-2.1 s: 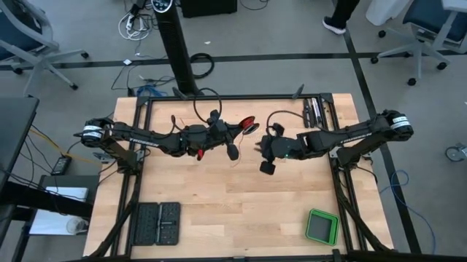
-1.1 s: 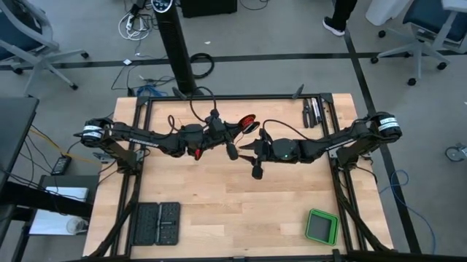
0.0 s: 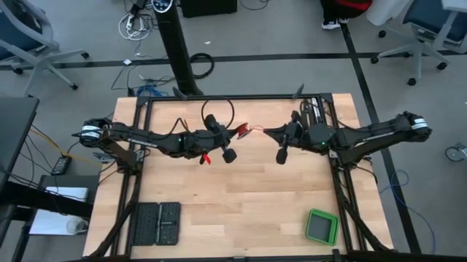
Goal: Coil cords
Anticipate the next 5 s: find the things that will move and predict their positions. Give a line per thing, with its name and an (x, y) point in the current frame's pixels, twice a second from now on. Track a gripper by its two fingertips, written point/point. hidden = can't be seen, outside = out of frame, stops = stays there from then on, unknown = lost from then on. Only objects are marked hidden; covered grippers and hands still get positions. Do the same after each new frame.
spool of red wire: (243, 131) (243, 133) (248, 138) (249, 141) (249, 141) (249, 141) (250, 139) (254, 148) stops
robot's left gripper: (238, 131)/(238, 131) (238, 134)/(238, 134) (247, 140)/(247, 140) (245, 139)/(245, 139) (246, 143)/(246, 143) (246, 142)/(246, 142) (246, 141)/(246, 141) (250, 150)/(250, 150) stops
robot's right gripper: (265, 130)/(265, 130) (245, 139)/(245, 139) (244, 152)/(244, 152) (245, 154)/(245, 154) (246, 160)/(246, 158) (246, 162)/(246, 159) (243, 161)/(244, 158) (246, 158)/(246, 155) (254, 169)/(254, 169) (268, 171)/(270, 168) (274, 165)/(277, 160)

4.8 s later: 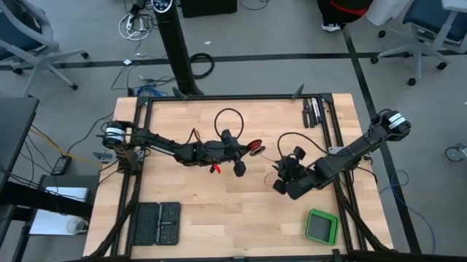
spool of red wire: (256, 148) (257, 148) (258, 154) (259, 153) (260, 153) (262, 153) (264, 155) stops
robot's left gripper: (252, 148)/(253, 148) (253, 148)/(253, 148) (254, 153)/(254, 153) (251, 154)/(251, 154) (253, 152)/(253, 152) (257, 154)/(257, 154) (260, 155)/(260, 155) (263, 157)/(263, 157) (265, 156)/(265, 156) (266, 156)/(266, 156) (264, 161)/(264, 161)
robot's right gripper: (273, 166)/(275, 162) (273, 164)/(276, 159) (278, 157)/(278, 157) (274, 148)/(274, 148) (250, 156)/(250, 156) (257, 164)/(258, 164) (266, 174)/(268, 170) (261, 177)/(263, 171) (256, 172)/(258, 166) (256, 168)/(256, 168) (276, 160)/(276, 160)

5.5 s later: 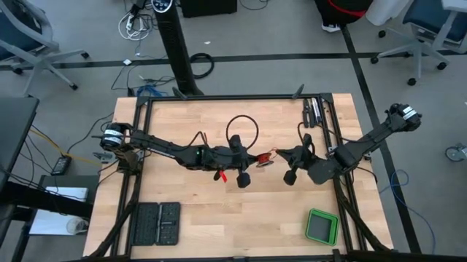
spool of red wire: (265, 159) (258, 145) (258, 143) (259, 149) (259, 155) (256, 151) (253, 148) (251, 144) (250, 140) (265, 143) (268, 141)
robot's left gripper: (260, 159)/(260, 159) (253, 145)/(253, 145) (253, 143)/(253, 143) (262, 150)/(262, 150) (257, 154)/(257, 154) (248, 145)/(248, 145) (248, 145)/(248, 145) (243, 141)/(243, 141) (244, 139)/(244, 139) (261, 145)/(261, 145) (263, 144)/(263, 144)
robot's right gripper: (277, 151)/(277, 151) (270, 154)/(270, 154) (262, 157)/(262, 157) (270, 156)/(270, 156) (288, 141)/(288, 141) (287, 130)/(287, 130) (292, 131)/(292, 131) (287, 134)/(287, 134) (266, 141)/(266, 141) (245, 152)/(245, 152) (243, 136)/(243, 136)

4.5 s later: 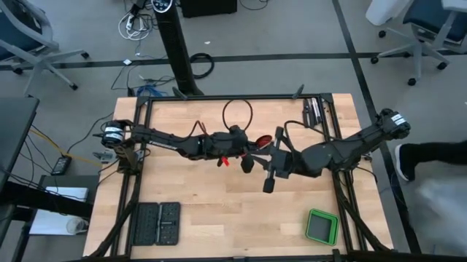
spool of red wire: (265, 143) (268, 141) (269, 137) (270, 135) (270, 138) (271, 138) (272, 138) stops
robot's left gripper: (261, 145)/(261, 145) (263, 144)/(263, 144) (266, 135)/(266, 135) (271, 136)/(271, 136) (272, 141)/(272, 141) (272, 141)/(272, 141) (271, 139)/(271, 139) (272, 139)/(272, 139) (272, 138)/(272, 138) stops
robot's right gripper: (245, 152)/(245, 152) (243, 136)/(243, 136) (230, 144)/(230, 144) (239, 161)/(239, 161) (248, 163)/(248, 163) (250, 162)/(250, 160) (261, 171)/(260, 162) (281, 151)/(283, 145) (275, 150)/(277, 145) (271, 149)/(274, 144) (267, 144)/(268, 140)

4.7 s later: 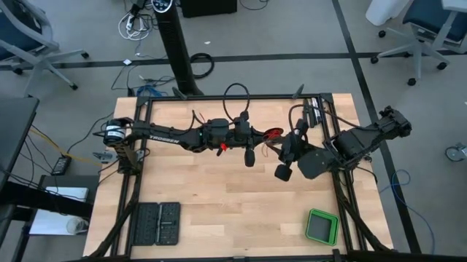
robot's right gripper: (268, 145)/(270, 140) (265, 143)/(266, 140) (272, 156)/(272, 154) (272, 158)/(274, 152) (267, 153)/(270, 147) (266, 150)/(266, 149) (264, 152)/(266, 147) (265, 145)/(265, 145) (268, 140)/(268, 140) (286, 142)/(286, 142) (298, 137)/(298, 137)

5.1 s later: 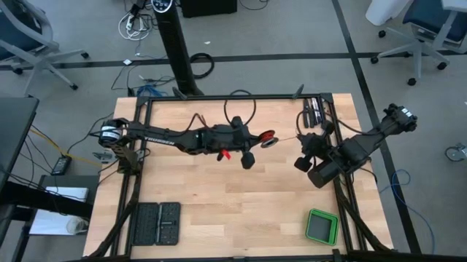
spool of red wire: (268, 139) (265, 144) (263, 149) (260, 147) (262, 147) (264, 147) (266, 148) stops
robot's left gripper: (263, 139)/(263, 139) (255, 146)/(255, 146) (258, 148)/(258, 148) (258, 143)/(258, 143) (261, 145)/(261, 145) (262, 146)/(262, 146) (263, 146)/(263, 146) stops
robot's right gripper: (298, 135)/(298, 135) (288, 137)/(288, 137) (276, 141)/(277, 140) (260, 148)/(261, 147) (258, 156)/(259, 150) (268, 160)/(269, 154) (282, 161)/(283, 157) (275, 168)/(276, 164) (265, 168)/(267, 163) (265, 172)/(266, 167) (263, 170)/(265, 166)

